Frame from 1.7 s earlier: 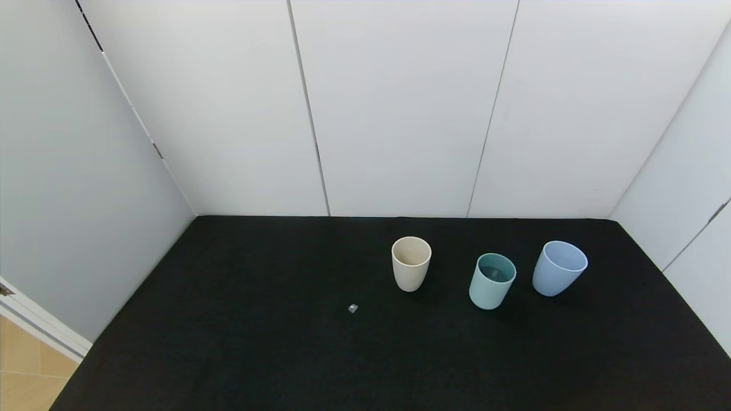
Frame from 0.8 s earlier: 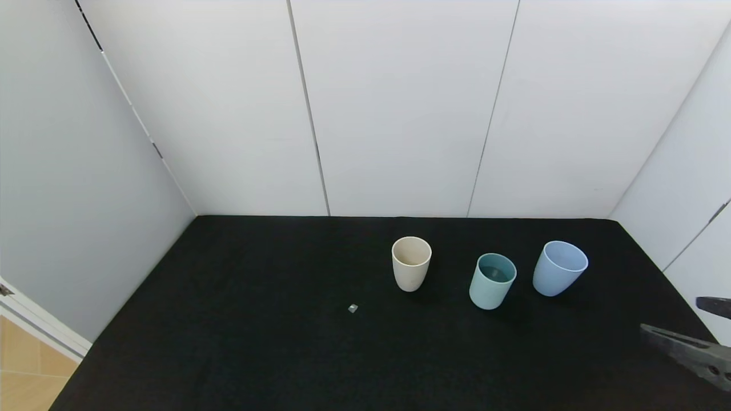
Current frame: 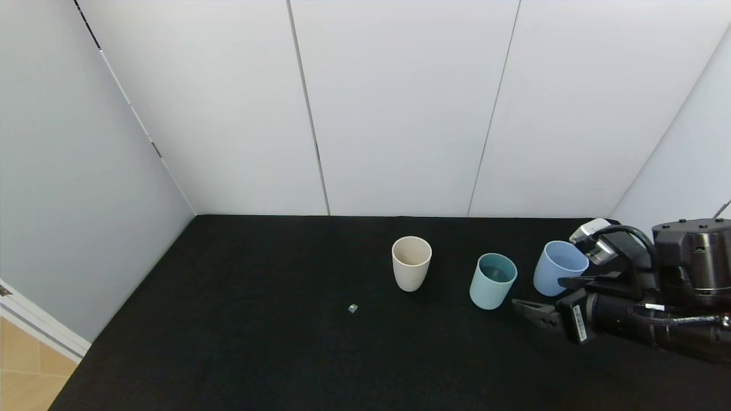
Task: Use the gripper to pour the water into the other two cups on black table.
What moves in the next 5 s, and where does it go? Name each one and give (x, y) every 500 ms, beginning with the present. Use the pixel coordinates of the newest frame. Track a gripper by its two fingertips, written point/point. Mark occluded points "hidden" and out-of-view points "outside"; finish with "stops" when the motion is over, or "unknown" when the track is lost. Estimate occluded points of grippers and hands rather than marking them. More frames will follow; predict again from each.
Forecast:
teal cup: (492, 281) (492, 281) (492, 281) (492, 281) (492, 281) (493, 280) (494, 279) (495, 276) (497, 267) (500, 250) (500, 229)
robot's right gripper: (522, 305)/(565, 283) (496, 308)/(535, 288) (482, 307)/(520, 289) (474, 296)/(512, 280) (471, 290)/(509, 276) (474, 286)/(506, 275) (478, 284)/(504, 276) (479, 280)/(505, 272) (477, 270)/(505, 262) (485, 253)/(514, 244) (481, 235)/(512, 221)

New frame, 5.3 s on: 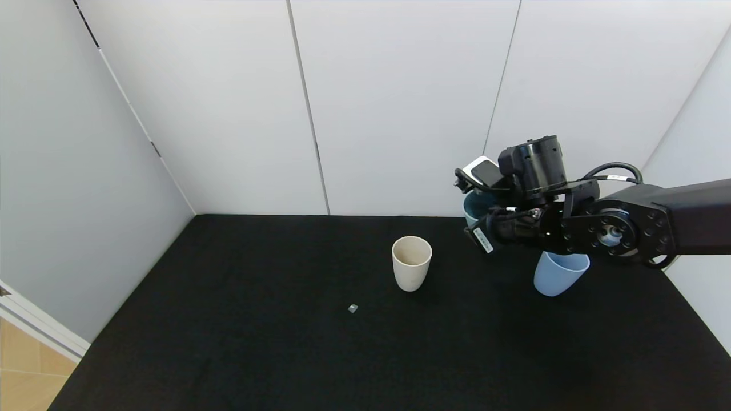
teal cup: (488, 219) (464, 224) (455, 224) (451, 222) (447, 222) (444, 222) stops
robot's right gripper: (470, 229)/(499, 209) (449, 232)/(475, 207) (447, 235)/(467, 207) (445, 227)/(463, 197) (444, 223)/(459, 192) (443, 224)/(455, 192) stops

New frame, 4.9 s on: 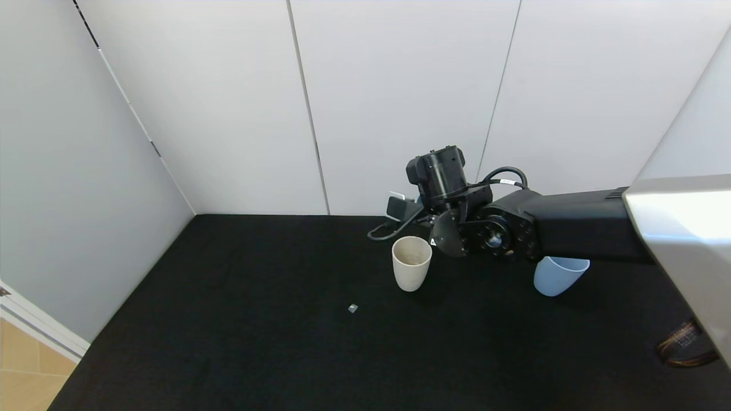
teal cup: (440, 224) (437, 224) (451, 219) (524, 183) (618, 175) (667, 193) (664, 208) (645, 212) (630, 219) (620, 221) (612, 224)
robot's right gripper: (442, 224)/(451, 191) (437, 229)/(452, 199) (440, 231)/(462, 203) (509, 194)/(540, 171) (603, 184)/(638, 162) (652, 212)/(685, 186) (647, 224)/(676, 196) (633, 228)/(658, 199) (621, 236)/(641, 207) (612, 237)/(630, 208) (611, 241)/(625, 211)

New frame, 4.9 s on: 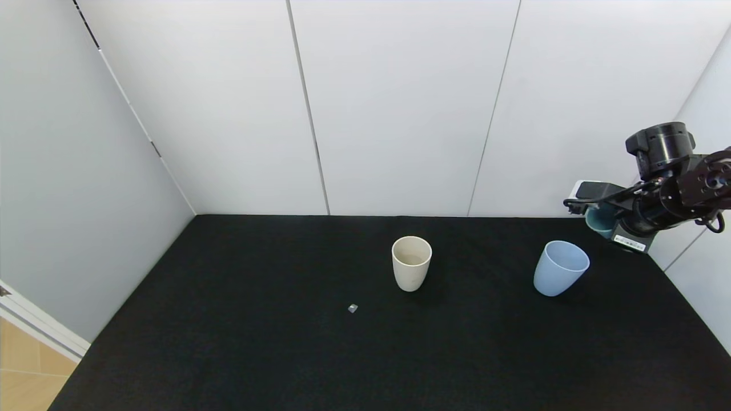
teal cup: (613, 224) (609, 224) (605, 224) (603, 223) (604, 222) (605, 221) (606, 220) (606, 219) (584, 214) (563, 210) (541, 208)
robot's right gripper: (611, 240)/(626, 210) (609, 242)/(621, 211) (607, 243)/(616, 211) (605, 241)/(611, 208) (607, 238)/(611, 205) (609, 238)/(612, 204) (610, 238)/(612, 204) (610, 237)/(613, 203) (607, 230)/(618, 198) (569, 216)/(592, 190) (519, 214)/(546, 195)

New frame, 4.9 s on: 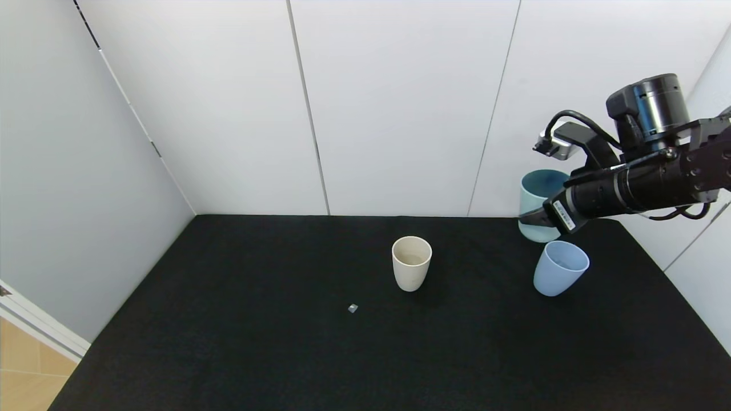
teal cup: (544, 205) (520, 226) (500, 247) (492, 267) (487, 278) stops
robot's right gripper: (524, 215)/(552, 196) (494, 227)/(521, 212) (483, 256)/(509, 245) (476, 274)/(501, 263) (472, 283)/(496, 271) (469, 287)/(500, 271) (472, 267)/(507, 253) (490, 241)/(530, 228) (533, 222)/(578, 212) (562, 226)/(610, 218) (604, 231)/(662, 222)

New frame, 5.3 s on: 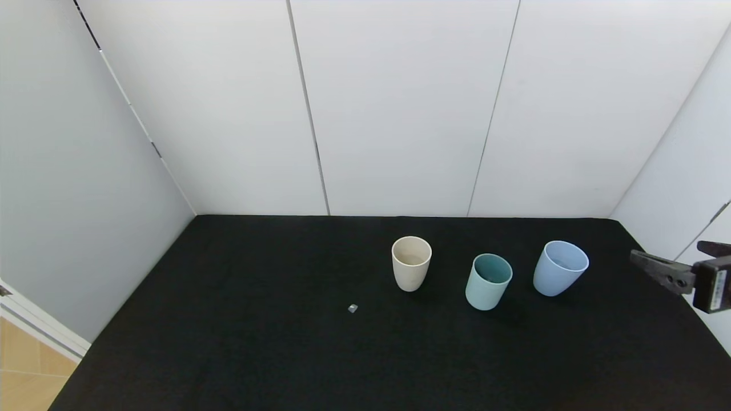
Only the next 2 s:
robot's right gripper: (639, 255)/(703, 245) (710, 332)/outside outside outside outside

